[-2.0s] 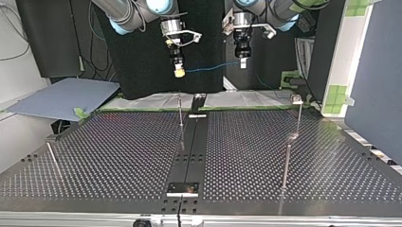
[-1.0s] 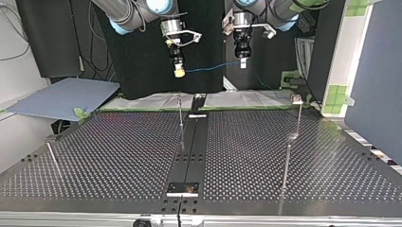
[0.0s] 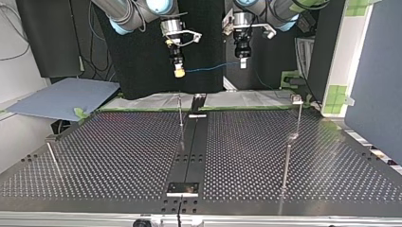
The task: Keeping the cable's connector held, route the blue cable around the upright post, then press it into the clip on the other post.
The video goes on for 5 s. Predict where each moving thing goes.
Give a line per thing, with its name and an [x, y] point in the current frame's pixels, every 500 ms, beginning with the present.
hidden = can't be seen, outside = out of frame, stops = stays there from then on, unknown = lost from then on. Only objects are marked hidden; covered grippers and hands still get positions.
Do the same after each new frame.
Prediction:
blue cable: [231, 63] [231, 63] [231, 63] [231, 63] [231, 63] [231, 63] [231, 63] [233, 64] [234, 63] [235, 66] [239, 75]
robot's left gripper: [242, 66] [242, 66] [242, 66] [242, 66] [242, 66] [242, 66] [242, 66] [245, 67] [246, 65] [246, 68] [252, 77]
robot's right gripper: [180, 72] [180, 72] [180, 72] [180, 72] [180, 72] [180, 72] [180, 72] [182, 68] [183, 62] [182, 69] [186, 87]

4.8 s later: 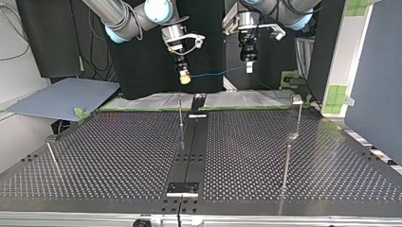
blue cable: [237, 69] [242, 83] [248, 99] [258, 115] [268, 133] [275, 155] [281, 169] [280, 168] [275, 161] [270, 157] [266, 153]
robot's left gripper: [248, 70] [258, 86] [273, 103] [288, 121] [312, 147] [324, 174] [344, 194] [330, 188] [321, 183] [304, 171] [303, 165]
robot's right gripper: [186, 78] [184, 100] [185, 108] [188, 123] [193, 138] [199, 151] [208, 160] [209, 156] [211, 149] [213, 144] [216, 135]

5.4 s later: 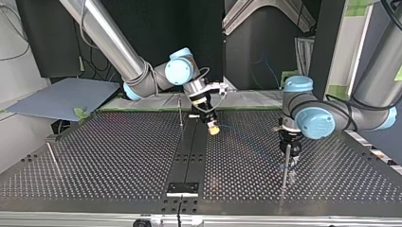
blue cable: [262, 151] [258, 145] [253, 140] [251, 136] [249, 132] [247, 130] [245, 129] [243, 128] [242, 127] stops
robot's right gripper: [214, 127] [209, 114] [205, 101] [197, 87] [191, 83] [185, 79] [179, 79] [173, 77] [171, 73] [166, 72] [160, 73]

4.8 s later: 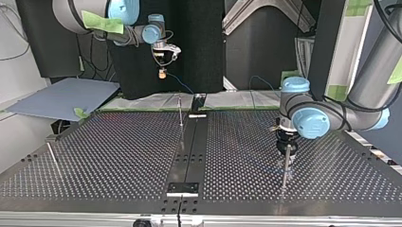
robot's left gripper: [285, 157] [285, 157] [284, 157] [282, 146] [280, 143] [279, 134] [272, 127] [268, 122] [264, 114] [261, 108] [259, 104]
robot's right gripper: [163, 73] [158, 72] [155, 77] stops

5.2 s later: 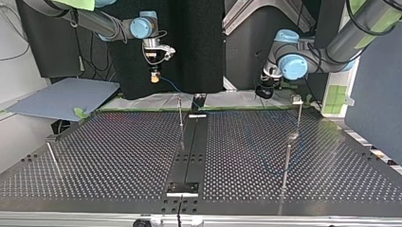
robot's left gripper: [260, 101] [263, 99] [279, 97] [300, 104] [318, 118] [316, 129] [306, 135] [303, 122] [311, 120] [312, 120] [301, 121]

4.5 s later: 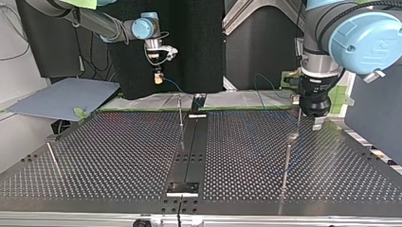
robot's left gripper: [312, 120] [301, 121] [279, 131] [255, 138] [242, 134] [245, 140] [253, 148] [258, 157] [257, 153] [253, 146] [250, 136]

